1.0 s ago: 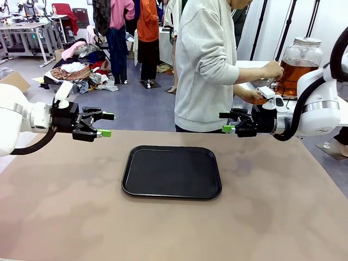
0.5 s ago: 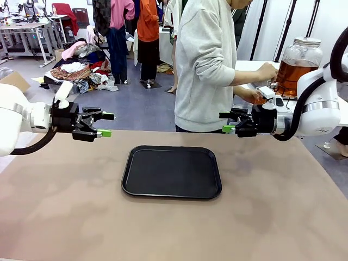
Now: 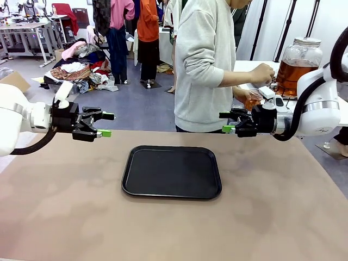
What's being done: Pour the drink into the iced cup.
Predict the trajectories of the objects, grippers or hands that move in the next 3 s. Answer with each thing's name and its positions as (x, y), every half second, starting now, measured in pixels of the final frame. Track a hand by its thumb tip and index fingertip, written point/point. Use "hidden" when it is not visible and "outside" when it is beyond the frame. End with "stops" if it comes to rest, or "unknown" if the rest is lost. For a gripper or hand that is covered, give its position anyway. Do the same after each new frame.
clear plastic cup of tea: (253, 101) (259, 92) (265, 83) (270, 78) stops
hand on the left: (272, 76)/(273, 75) (254, 92)/(254, 93) (235, 109)/(234, 112) (213, 123)/(210, 129) (202, 130)/(199, 135) (206, 131)/(201, 135) (209, 129)/(205, 133)
hand on the right: (250, 98)/(259, 97) (258, 89)/(265, 87) (266, 80)/(271, 77) (270, 74)/(273, 72) (265, 69)/(263, 65) outside outside

